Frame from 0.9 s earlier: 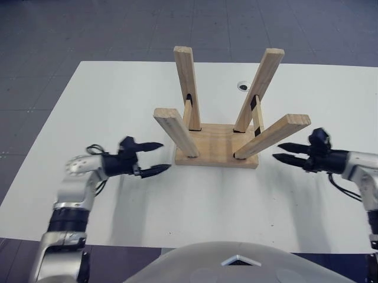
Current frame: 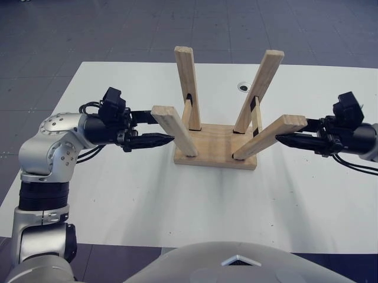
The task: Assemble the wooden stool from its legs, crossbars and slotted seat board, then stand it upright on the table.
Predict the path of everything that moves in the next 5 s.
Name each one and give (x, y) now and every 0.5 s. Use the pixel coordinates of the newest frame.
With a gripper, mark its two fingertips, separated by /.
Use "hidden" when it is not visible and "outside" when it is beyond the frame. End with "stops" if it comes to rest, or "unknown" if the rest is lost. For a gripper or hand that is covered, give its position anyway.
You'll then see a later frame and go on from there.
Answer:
wooden stool: (222, 121) (223, 121) (226, 154) (234, 131) (231, 126) (228, 121) (222, 117) (215, 114) (213, 115) (216, 116) (221, 113)
left gripper: (173, 119)/(175, 138) (179, 123)/(182, 135) (164, 123)/(168, 134) (190, 103)/(193, 100) (188, 128)/(192, 132) (186, 152)/(192, 163) (183, 154)/(188, 168) (178, 141)/(183, 155) (178, 136)/(182, 152) (177, 142)/(178, 156) (175, 142)/(175, 153)
right gripper: (278, 124)/(275, 137) (273, 128)/(268, 139) (292, 121)/(289, 131) (260, 90)/(258, 85) (261, 114)/(257, 116) (261, 138)/(256, 146) (257, 145)/(251, 157) (249, 141)/(243, 155) (245, 140)/(241, 153) (247, 140)/(245, 153) (261, 135)/(257, 148)

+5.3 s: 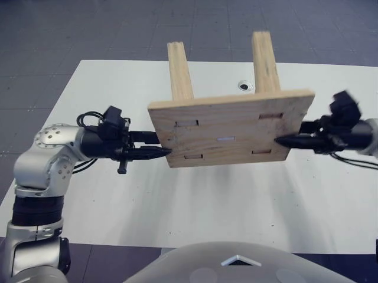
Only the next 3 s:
wooden stool: (227, 109) (235, 97) (213, 70) (228, 70) (240, 71) (240, 72) (237, 77)
left gripper: (172, 140)/(172, 152) (158, 115)/(159, 117) (162, 49)/(161, 35) (147, 54)/(146, 38) (135, 56)/(134, 41) (134, 50)/(141, 45) (141, 54)/(154, 50)
right gripper: (278, 128)/(273, 140) (304, 101)/(303, 102) (254, 58)/(255, 44) (284, 68)/(286, 51) (307, 75)/(311, 56) outside (297, 5)/(301, 0)

